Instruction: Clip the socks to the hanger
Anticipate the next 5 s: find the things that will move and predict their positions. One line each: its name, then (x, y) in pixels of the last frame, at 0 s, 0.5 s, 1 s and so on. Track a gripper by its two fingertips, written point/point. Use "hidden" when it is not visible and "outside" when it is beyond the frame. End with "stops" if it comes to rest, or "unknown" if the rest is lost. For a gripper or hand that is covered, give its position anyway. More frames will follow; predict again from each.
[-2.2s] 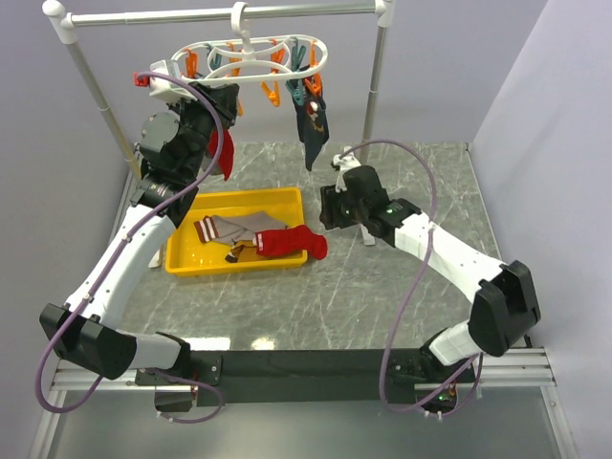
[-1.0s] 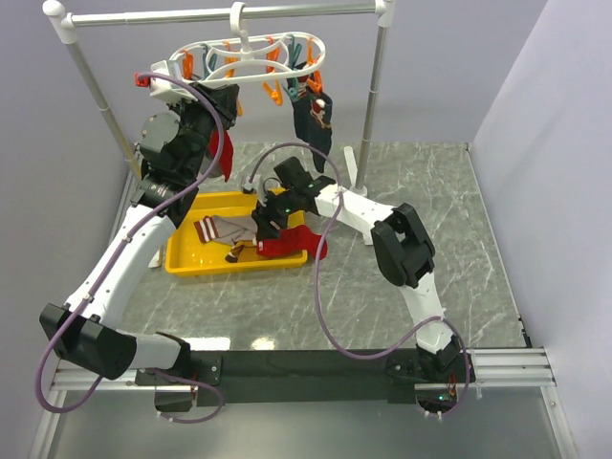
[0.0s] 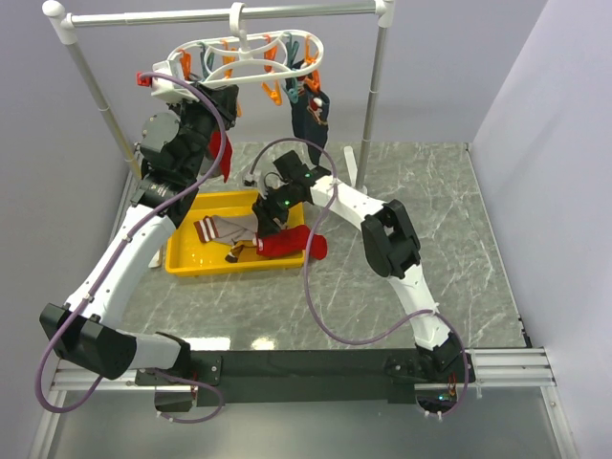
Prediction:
red sock: (292, 243) (292, 243) (293, 243) (277, 213) (265, 185) (264, 166) (263, 151) (264, 149) stops
robot's left gripper: (228, 87)/(235, 86) (230, 87)/(236, 86) (230, 87)/(237, 86) (231, 87)/(237, 86) (234, 87)/(241, 86) (237, 86)/(243, 85) (239, 85)/(245, 84) stops
robot's right gripper: (259, 237)/(263, 223) (259, 243)/(264, 232) (263, 239)/(263, 239) (260, 200)/(260, 200) (256, 152)/(256, 152) (256, 123)/(256, 123) (256, 117)/(256, 117) (256, 113)/(256, 113) (257, 108)/(257, 108) stops

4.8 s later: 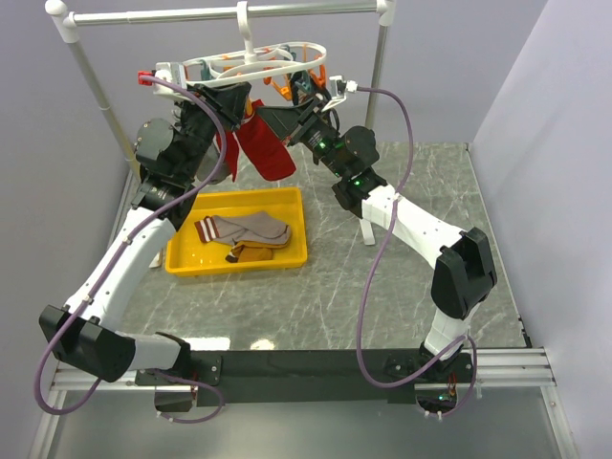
red sock: (265, 144) (266, 145) (267, 145) (267, 147) (268, 148) (269, 152) (273, 152) (270, 159) (267, 167) (272, 161) (277, 152)
robot's right gripper: (258, 107)/(258, 107) (258, 110)/(258, 110) (257, 108)/(257, 108) (257, 111)/(257, 111) (259, 115)/(259, 115) (258, 117)/(258, 117) (259, 120)/(259, 120) (258, 124)/(258, 124) (255, 133)/(255, 133) (273, 122)/(273, 122) (271, 107)/(271, 107)

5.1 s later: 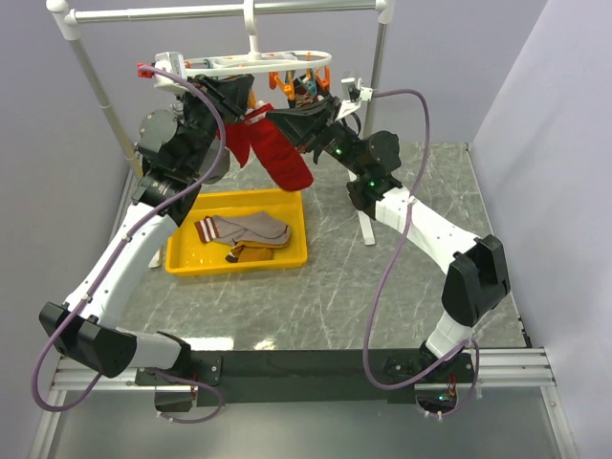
red sock: (278, 150) (275, 145) (275, 142) (275, 141) (276, 141) (274, 140) (274, 136) (277, 132) (274, 129) (271, 133) (271, 134)
robot's right gripper: (268, 111)/(268, 111) (267, 111)/(267, 111) (271, 108)/(271, 108) (270, 106)/(270, 106) (269, 107)/(269, 107) (268, 105)/(268, 105) (264, 103)/(264, 103) (264, 98)/(264, 98) stops

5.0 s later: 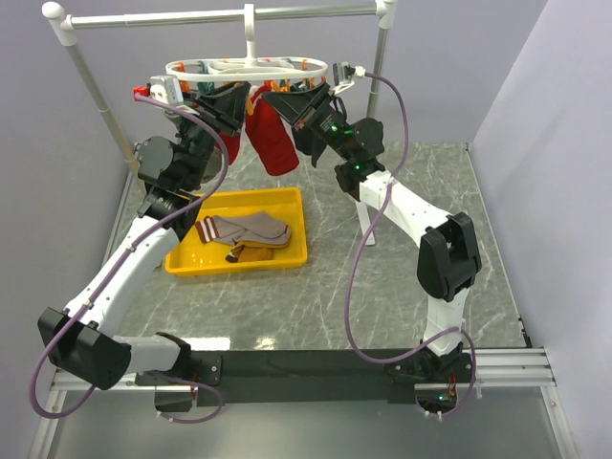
red sock: (271, 134) (270, 135) (273, 135) (274, 137) (274, 138) (269, 144) (266, 147) (258, 127) (257, 129) (253, 127) (251, 129)
white clip hanger: (248, 68) (246, 69) (248, 70) (248, 70) (252, 69) (252, 56) (252, 55) (256, 55) stops
robot's left gripper: (241, 81)/(247, 82) (241, 79)/(247, 80) (242, 82)/(248, 83) (244, 84)/(250, 85) (248, 85)/(254, 87) (231, 88)/(258, 94) (215, 111)/(241, 108) (207, 149)/(234, 141) (223, 210)/(246, 202) (236, 214)/(256, 207) (236, 207)/(258, 202)
robot's right gripper: (262, 94)/(262, 94) (263, 93)/(263, 93) (262, 94)/(262, 94) (263, 97)/(263, 97) (263, 96)/(263, 96) (260, 102)/(260, 102) (259, 110)/(266, 119) (313, 123)/(338, 118) (341, 196)/(371, 191) (333, 200)/(358, 199) (321, 197)/(349, 192)

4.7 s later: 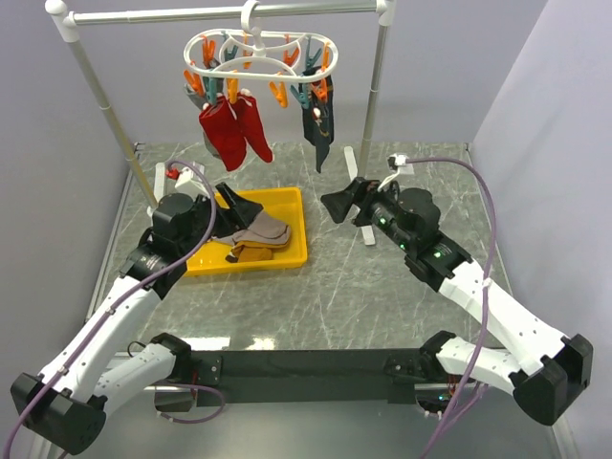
robot's left gripper: (240, 212)/(260, 206) (234, 207)/(258, 201) (204, 204)/(225, 190) (215, 212)/(233, 203) (262, 200)/(278, 201) (260, 133)/(278, 130) (258, 98)/(279, 95) (271, 93)/(294, 89) (271, 87)/(293, 81) (271, 86)/(290, 79) (274, 80)/(284, 76)
robot's right gripper: (323, 196)/(349, 195) (317, 189)/(347, 184) (331, 175)/(361, 178) (330, 195)/(357, 189) (324, 159)/(348, 147) (332, 127)/(356, 123) (320, 112)/(342, 105) (315, 112)/(335, 106) (318, 111)/(336, 106) (313, 114)/(330, 108) (308, 118)/(325, 112)

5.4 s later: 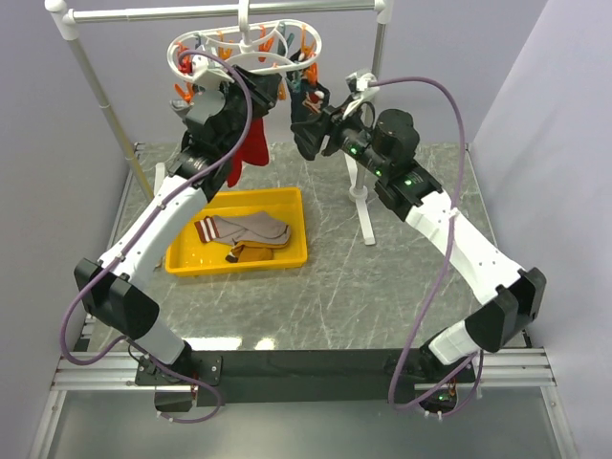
red sock: (251, 130) (249, 129) (246, 127) (244, 130) (241, 129) (241, 130) (239, 129) (237, 132) (237, 131) (235, 131) (231, 132)
white clip hanger: (244, 51) (242, 49) (240, 49) (237, 52) (235, 54) (236, 54) (236, 54) (235, 55) (236, 55) (234, 55) (230, 54)
gray sock with striped cuff: (243, 229) (243, 229) (243, 229) (243, 229) (243, 229) (243, 229) (243, 229) (244, 229) (260, 231) (272, 233) (278, 234)
mustard sock: (255, 251) (255, 251) (255, 251) (255, 251) (255, 251) (255, 251) (255, 251) (255, 250) (266, 250) (271, 250) (273, 251)
robot's left gripper: (270, 80)/(278, 75) (269, 82)/(276, 76) (267, 81)/(272, 76) (264, 78)/(269, 74) (265, 78)/(269, 76) (263, 78)/(267, 76) (257, 79)/(262, 77) (255, 80)/(260, 77) (255, 79)/(260, 77) (255, 80)/(259, 78) (250, 81)/(255, 79)
robot's right gripper: (292, 125)/(308, 117) (281, 119)/(296, 112) (280, 117)/(296, 109) (288, 156)/(305, 146) (260, 222)/(278, 207) (242, 247)/(261, 232) (236, 233)/(257, 221) (251, 231)/(263, 225) (273, 230)/(273, 230) (296, 240)/(297, 239) (272, 229)/(288, 219)

